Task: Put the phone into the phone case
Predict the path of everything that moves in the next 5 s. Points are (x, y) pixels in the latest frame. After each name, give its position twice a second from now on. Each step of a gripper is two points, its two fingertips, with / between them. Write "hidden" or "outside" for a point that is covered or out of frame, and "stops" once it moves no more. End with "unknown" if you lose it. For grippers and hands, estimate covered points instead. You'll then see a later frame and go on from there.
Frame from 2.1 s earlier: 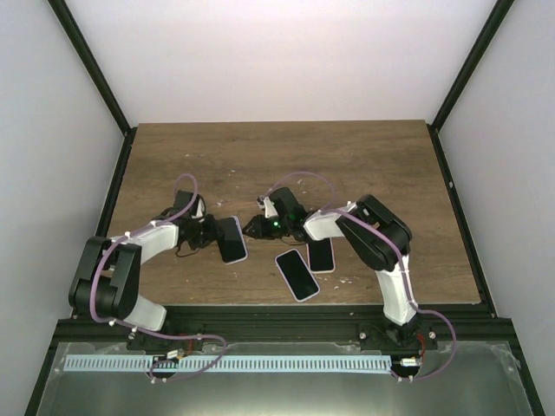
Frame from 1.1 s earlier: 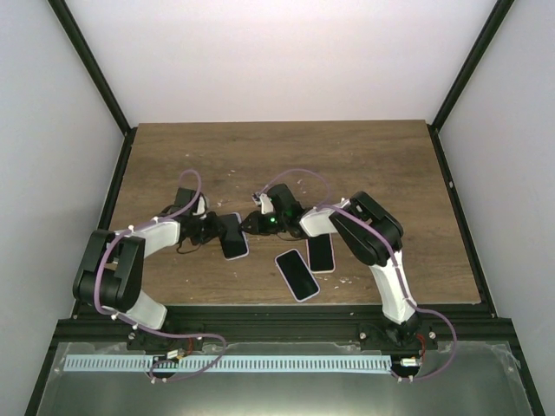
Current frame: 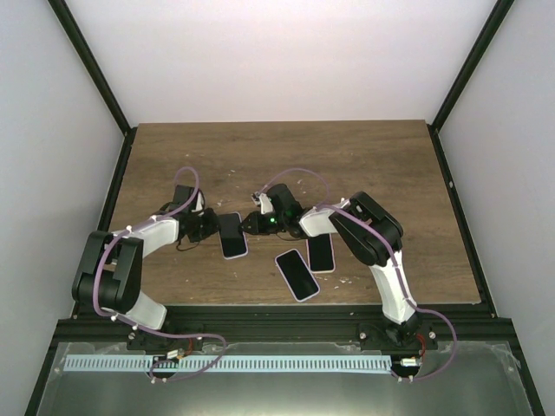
black phone in lilac case: (232, 236) (232, 236) (232, 236) (230, 235) (228, 234) (227, 233) (228, 234) (230, 234) (234, 216) stops
robot's left gripper: (219, 226)/(220, 225) (217, 231)/(224, 226) (219, 235)/(222, 234) (218, 235)/(220, 234) (218, 236)/(219, 234) (217, 236)/(218, 234) (217, 236)/(218, 234) (214, 239)/(223, 229) (215, 211)/(224, 201) (220, 206)/(224, 198) (222, 200)/(222, 198)
robot's right gripper: (239, 228)/(243, 228) (240, 229)/(247, 230) (237, 236)/(245, 237) (235, 232)/(242, 236) (235, 229)/(241, 234) (234, 229)/(239, 233) (230, 237)/(235, 240) (235, 240)/(237, 241) (242, 224)/(243, 224) (245, 224)/(245, 224) (248, 227)/(248, 228)

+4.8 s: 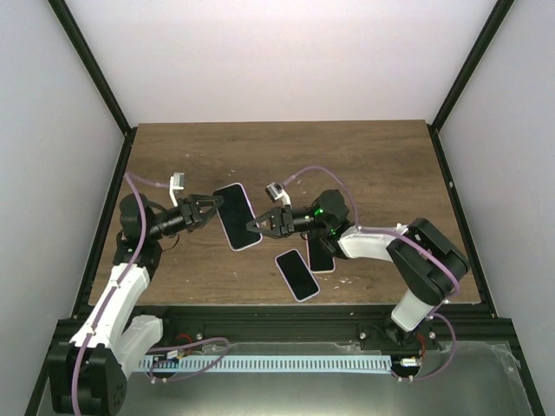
black phone in lilac case: (238, 217) (238, 218) (238, 216) (236, 208) (234, 200) (234, 194) (236, 192) (238, 195) (248, 209) (255, 218) (259, 221)
robot's left gripper: (222, 203)/(223, 199) (223, 201)/(223, 199) (224, 199)/(224, 198) (224, 202)/(225, 196) (226, 212)/(227, 206) (227, 210)/(227, 210) (230, 221)/(232, 214) (230, 220)/(233, 213) (207, 212)/(224, 199) (190, 209)/(213, 200) (188, 208)/(211, 200)
robot's right gripper: (248, 226)/(247, 226) (248, 228)/(248, 229) (248, 225)/(247, 226) (247, 224)/(247, 224) (242, 204)/(242, 205) (242, 206)/(242, 207) (241, 200)/(241, 201) (243, 204)/(244, 205) (252, 219)/(254, 220) (261, 225)/(263, 226) (259, 212)/(279, 217)

